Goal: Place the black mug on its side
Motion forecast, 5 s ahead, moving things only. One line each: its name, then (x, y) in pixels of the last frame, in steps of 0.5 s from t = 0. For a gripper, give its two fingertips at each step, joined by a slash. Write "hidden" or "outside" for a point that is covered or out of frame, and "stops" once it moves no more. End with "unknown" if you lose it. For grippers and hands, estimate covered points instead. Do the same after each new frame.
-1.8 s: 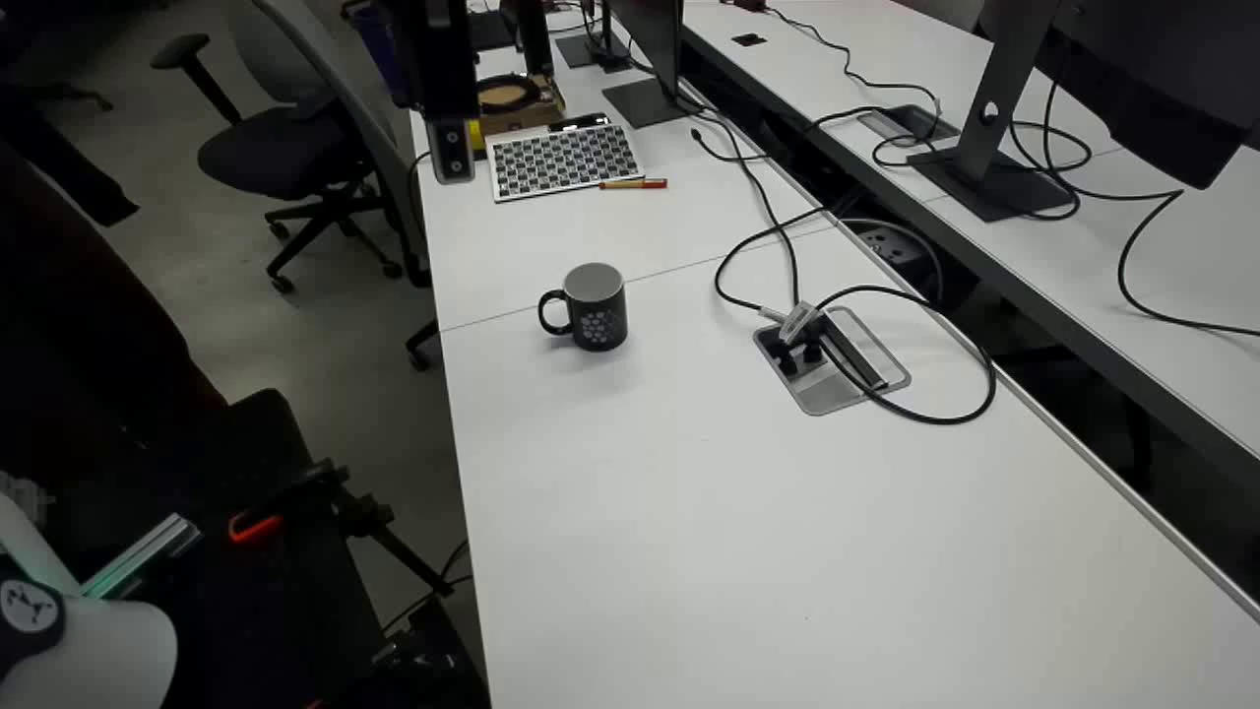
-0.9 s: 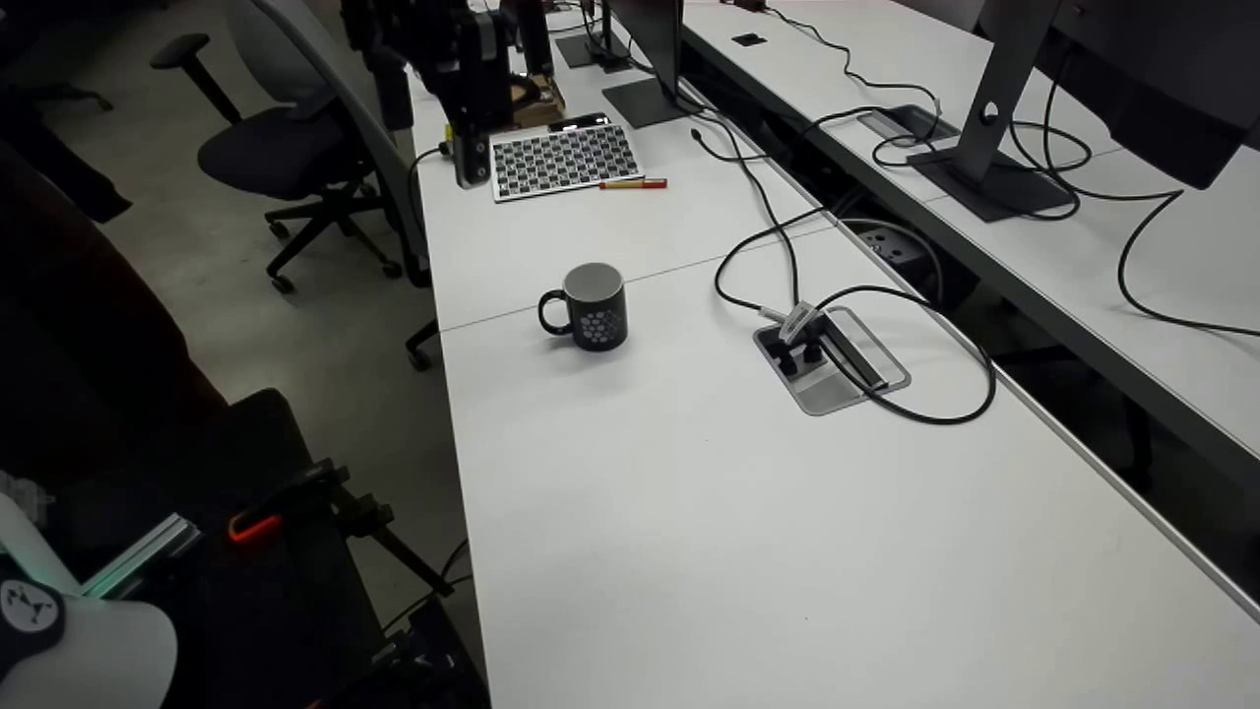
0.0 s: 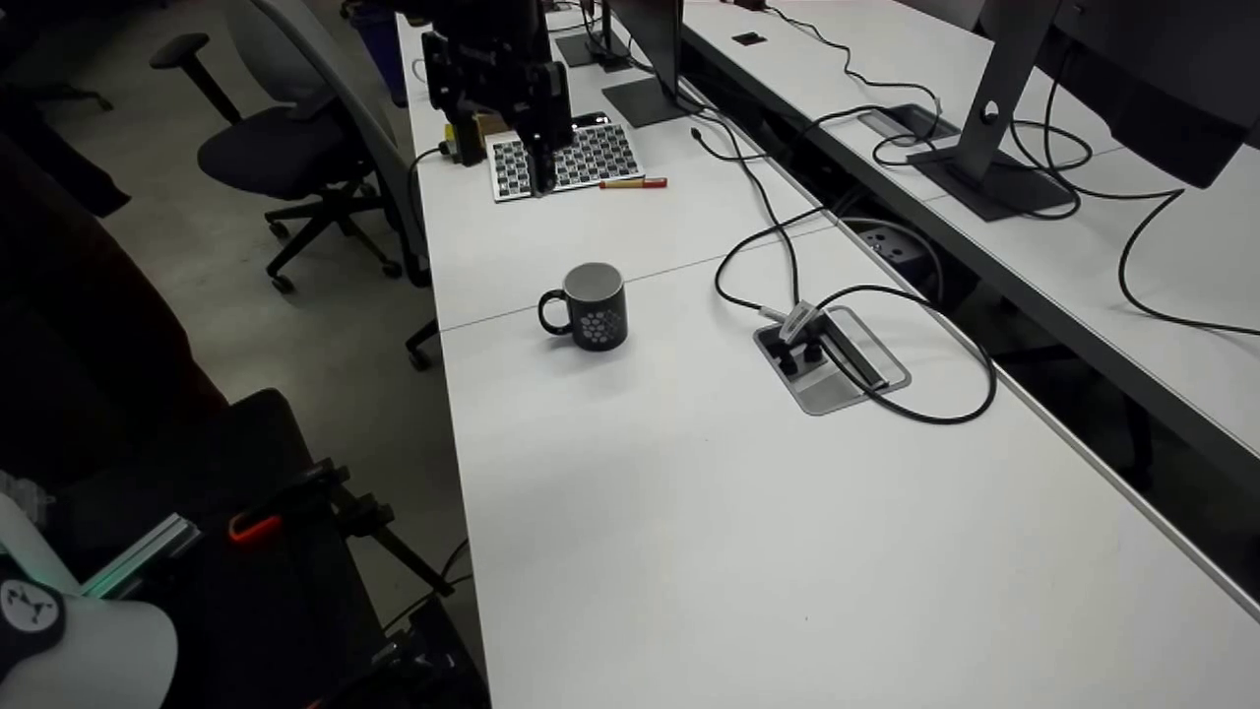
gripper: (540, 197)/(476, 167) (541, 195)/(477, 165) (528, 186)/(471, 151) (527, 212)/(484, 175) (537, 214)/(497, 179) (537, 220)/(498, 185) (554, 247)/(520, 213) (588, 261)/(558, 228) (601, 282)/(574, 248) (601, 293)/(578, 262) (595, 290)/(584, 275)

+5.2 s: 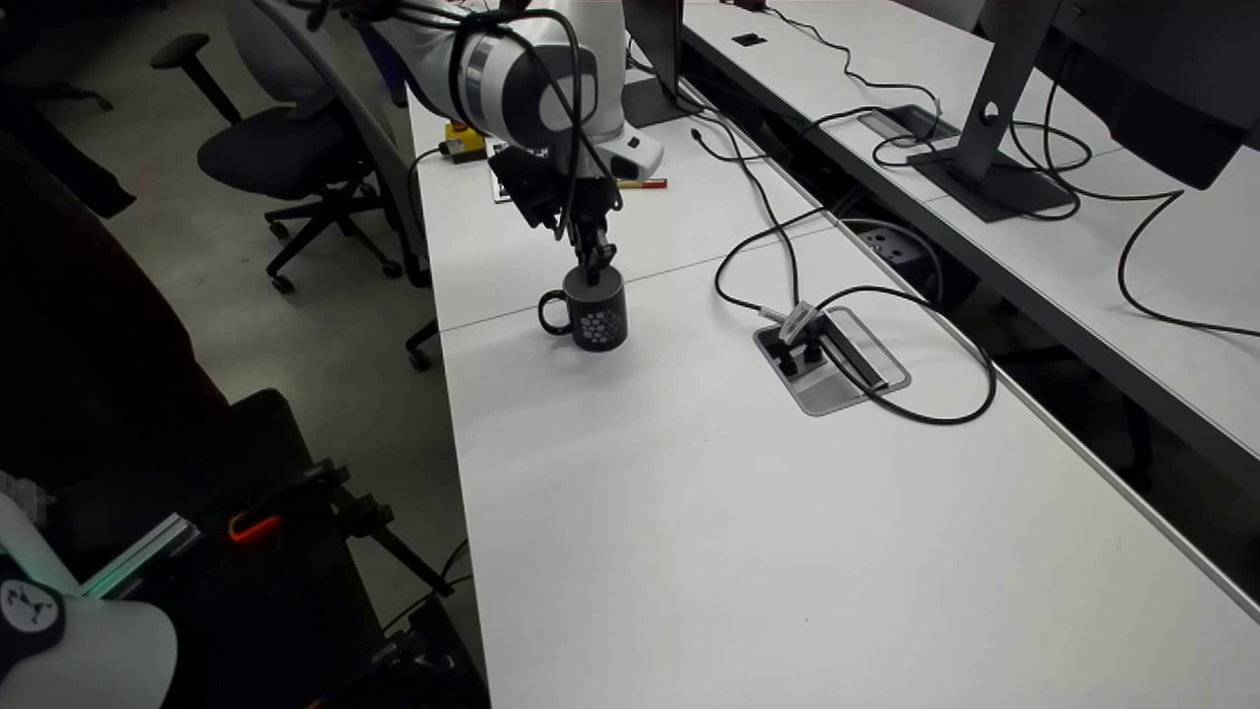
black mug: (589, 307) (594, 306) (599, 305) (586, 294) (567, 282) (553, 277) (539, 271) stops
gripper: (592, 287)/(587, 280) (591, 285)/(589, 281) (596, 282)/(594, 278) (589, 270)/(586, 265) (566, 255)/(563, 250) (554, 252)/(552, 246) (544, 248)/(543, 242) (541, 247)/(541, 241) (541, 247)/(541, 241) (547, 245)/(548, 239) (552, 244)/(553, 238)

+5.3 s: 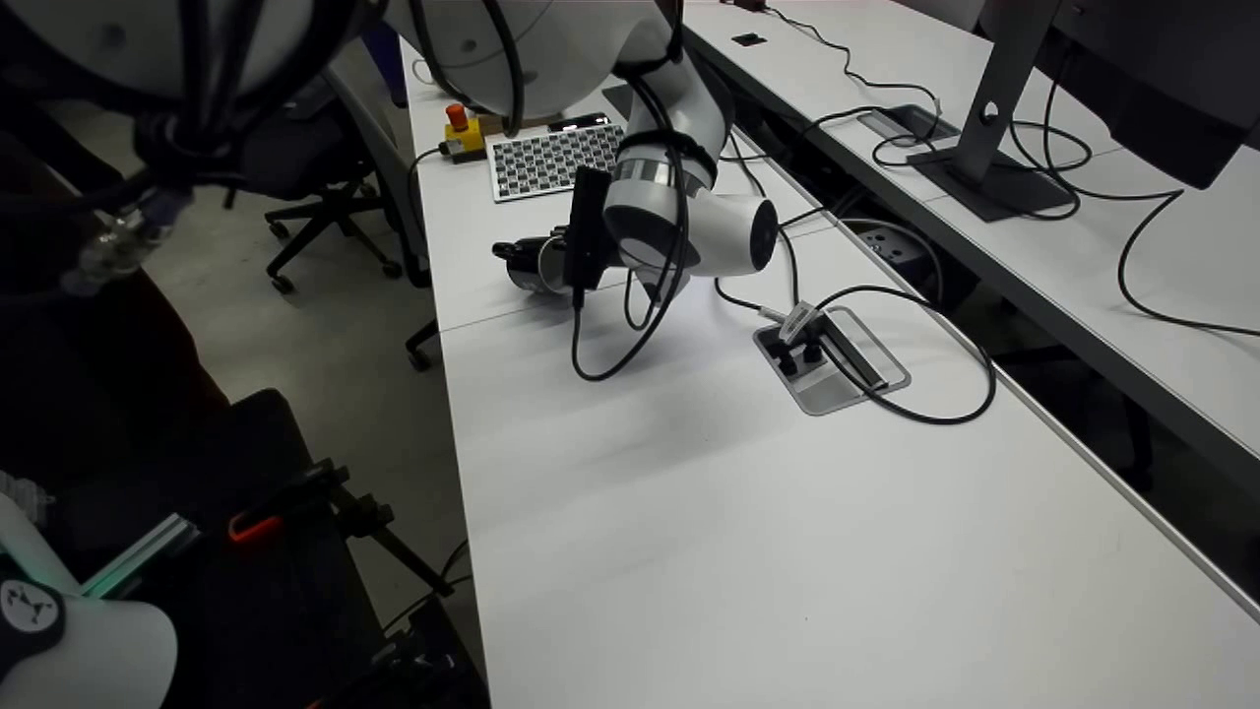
black mug: (539, 262) (539, 262) (539, 263) (536, 272) (524, 291) stops
gripper: (552, 244)/(553, 238) (552, 244)/(553, 238) (552, 244)/(553, 238) (552, 255)/(555, 233) (554, 272)/(561, 219) (554, 275)/(562, 216) (557, 275)/(563, 217) (570, 271)/(572, 213) (599, 268)/(592, 211) (621, 246)/(598, 198) (612, 236)/(576, 194)

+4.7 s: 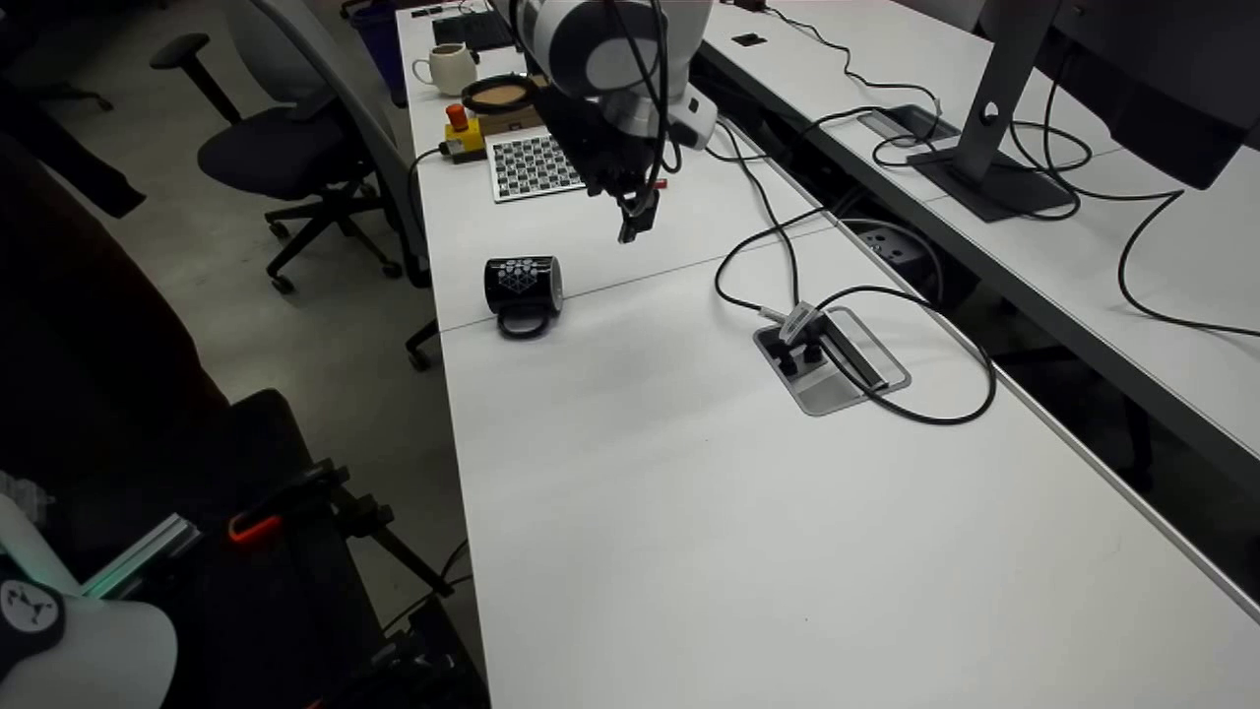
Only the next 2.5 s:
gripper: (623, 242)/(595, 198) (608, 235)/(569, 194) (603, 245)/(552, 210) (591, 271)/(535, 237) (588, 295)/(532, 256) (585, 301)/(530, 262)

